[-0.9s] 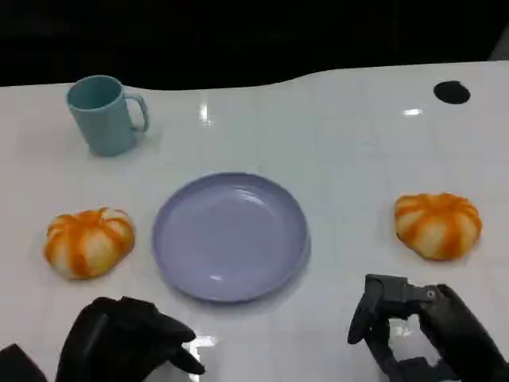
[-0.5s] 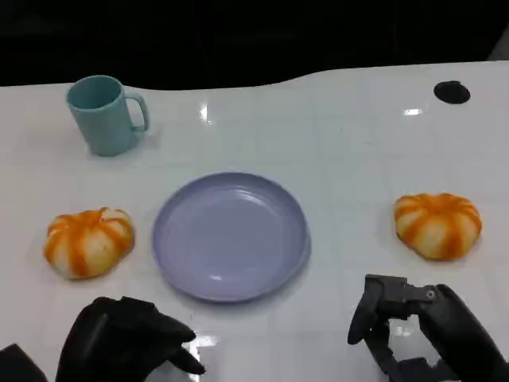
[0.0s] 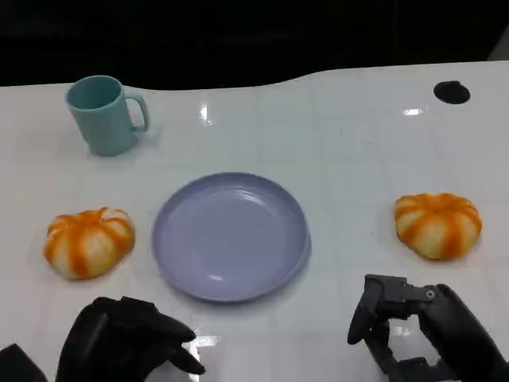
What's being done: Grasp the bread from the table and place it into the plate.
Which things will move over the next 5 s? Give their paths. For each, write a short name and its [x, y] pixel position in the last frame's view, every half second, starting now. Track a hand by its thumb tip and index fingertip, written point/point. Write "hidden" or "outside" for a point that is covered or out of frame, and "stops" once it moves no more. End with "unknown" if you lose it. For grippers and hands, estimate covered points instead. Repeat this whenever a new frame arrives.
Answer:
orange-striped bread roll: [438, 226] [438, 226] [438, 226] [438, 226] [438, 226] [438, 226] [439, 228] [440, 228] [431, 223] [394, 217] [357, 211]
right robot hand: [367, 333]/[351, 342] [356, 311]/[337, 298] [372, 295]/[347, 243] [395, 281]/[366, 203] [425, 261]/[394, 185] [427, 262]/[397, 189] [429, 272]/[400, 201] [440, 268]/[417, 202] [428, 253]/[410, 203] [394, 252]/[376, 204] [360, 251]/[341, 204]

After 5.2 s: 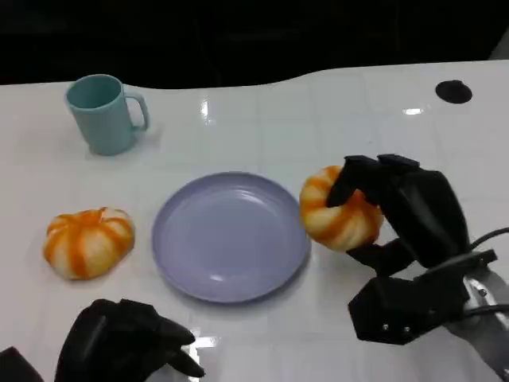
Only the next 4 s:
orange-striped bread roll: [342, 208] [302, 220] [262, 231] [223, 257] stops
right robot hand: [347, 251]/[328, 205] [311, 258]/[286, 208] [276, 265]/[245, 212] [253, 267]/[224, 195] [274, 286]/[243, 201] [325, 324]/[293, 242] [340, 324]/[313, 271] [356, 324]/[332, 300] [371, 325]/[351, 329]

